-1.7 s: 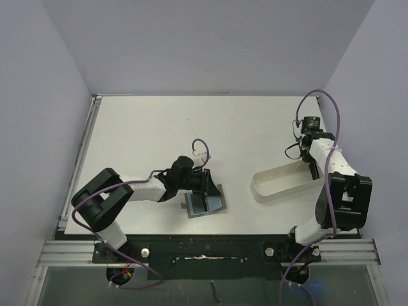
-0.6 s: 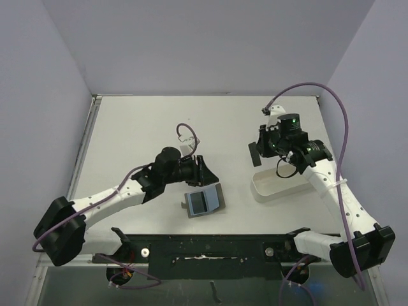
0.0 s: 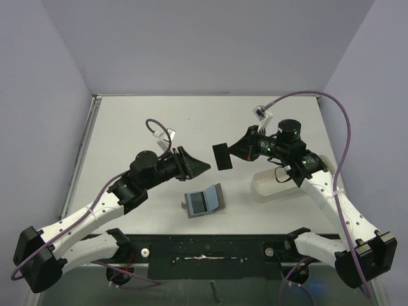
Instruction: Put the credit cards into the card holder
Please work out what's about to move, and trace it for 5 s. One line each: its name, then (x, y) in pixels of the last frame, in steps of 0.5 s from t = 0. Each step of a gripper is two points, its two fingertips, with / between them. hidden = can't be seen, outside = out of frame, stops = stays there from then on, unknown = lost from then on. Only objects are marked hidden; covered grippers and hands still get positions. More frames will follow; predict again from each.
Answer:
black credit card: (222, 157) (219, 161) (216, 164) (211, 171) (206, 179) (201, 187) (200, 193) (200, 199) (201, 200) stops
robot's left gripper: (205, 165)/(209, 165) (206, 165)/(209, 165) (207, 164)/(209, 164) (208, 165)/(208, 165) (203, 168)/(203, 168) (197, 183)/(197, 183) (194, 191)/(194, 191) (196, 196)/(196, 196) stops
robot's right gripper: (227, 149)/(227, 149) (223, 155)/(223, 155) (221, 156)/(221, 156) (220, 159)/(220, 159) (220, 160)/(224, 160) (226, 175)/(232, 176) (216, 188)/(221, 187) (219, 191)/(224, 191) (211, 185)/(217, 184) (216, 190)/(221, 189) (220, 193)/(224, 193)

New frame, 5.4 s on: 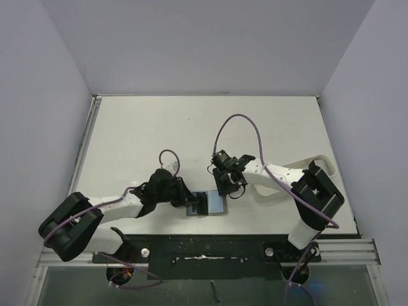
black credit card: (202, 203) (202, 203) (203, 202) (205, 202) (204, 203) (205, 202) (207, 202) (207, 201) (210, 202) stops
robot's left gripper: (198, 200)/(198, 200) (198, 200)/(198, 200) (199, 198)/(199, 198) (201, 198)/(201, 198) (200, 199)/(200, 199) (201, 199)/(201, 199) (203, 198)/(203, 198) (203, 197)/(203, 197) (205, 199)/(205, 199) (205, 197)/(207, 196) (207, 200)/(209, 199)
robot's right gripper: (221, 194)/(225, 193) (222, 196)/(225, 195) (222, 196)/(225, 195) (222, 196)/(225, 195) (222, 196)/(225, 195) (222, 196)/(225, 195) (222, 195)/(226, 195) (223, 199)/(228, 198) (219, 206)/(223, 206) stops

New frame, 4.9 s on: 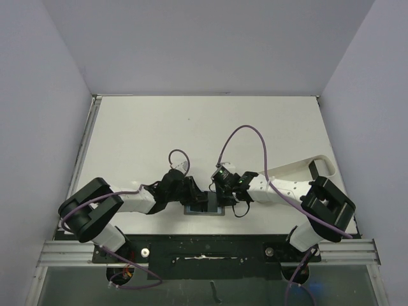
robot's left gripper: (206, 200)/(207, 199) (205, 198)/(208, 197) (204, 197)/(207, 196) (206, 198)/(209, 197) (208, 198)/(212, 197) (200, 193)/(206, 191) (191, 196)/(199, 195) (189, 198)/(197, 197) (190, 198)/(198, 196) (194, 197)/(202, 195) (198, 192)/(205, 189)

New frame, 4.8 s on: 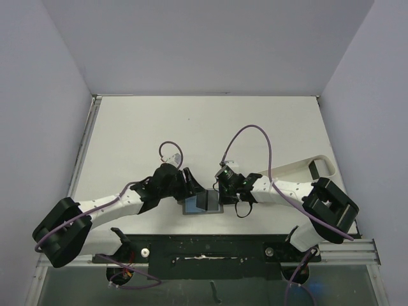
robot's left gripper: (197, 193)/(204, 190) (201, 191)/(207, 188) (206, 193)/(212, 190) (207, 194)/(213, 192) (196, 187)/(204, 186) (188, 186)/(195, 186) (182, 187)/(188, 187) stops
robot's right gripper: (220, 202)/(222, 201) (220, 201)/(221, 201) (220, 201)/(221, 201) (223, 196)/(226, 196) (245, 161)/(250, 161) (300, 152)/(308, 153) (308, 161)/(318, 161) (312, 166)/(322, 167) (315, 169)/(322, 169) (318, 169)/(322, 169) (319, 169)/(321, 169)

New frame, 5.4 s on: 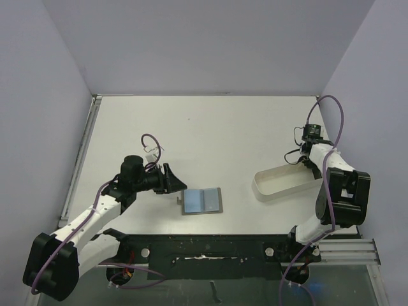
black credit card: (316, 170) (316, 169) hidden hidden (260, 161) (222, 176) (209, 187) (206, 196) (207, 199) (205, 199) (203, 200)
robot's left gripper: (181, 186)/(186, 186) (181, 187)/(186, 186) (181, 187)/(186, 187) (178, 188)/(184, 187) (175, 191)/(181, 189) (177, 197)/(184, 195) (179, 200)/(185, 199) (181, 199)/(181, 199) (179, 200)/(179, 200) stops
robot's right gripper: (319, 169)/(320, 169) (320, 167)/(320, 167) (316, 157)/(316, 157) (302, 149)/(302, 149) (262, 156)/(262, 156) (222, 176)/(222, 176) (209, 184)/(209, 184) (209, 195)/(209, 195) (211, 196)/(212, 196) (208, 196)/(208, 196) (208, 199)/(208, 199)

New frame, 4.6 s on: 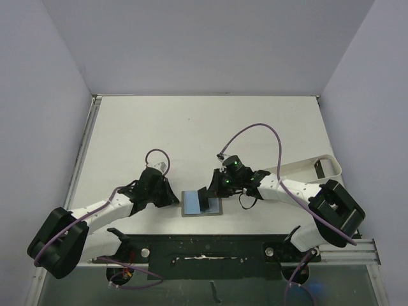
black credit card: (203, 199) (203, 201) (203, 203) (204, 203) (204, 203) (203, 202) (200, 202) stops
robot's right gripper: (206, 196)/(206, 196) (208, 200)/(208, 200) (208, 201)/(208, 202) (208, 200)/(208, 200) (209, 200)/(209, 200) (207, 200)/(208, 200) (205, 200)/(206, 200) (199, 200)/(202, 201) (198, 201)/(202, 201) (196, 201)/(201, 200) (203, 192)/(211, 191)

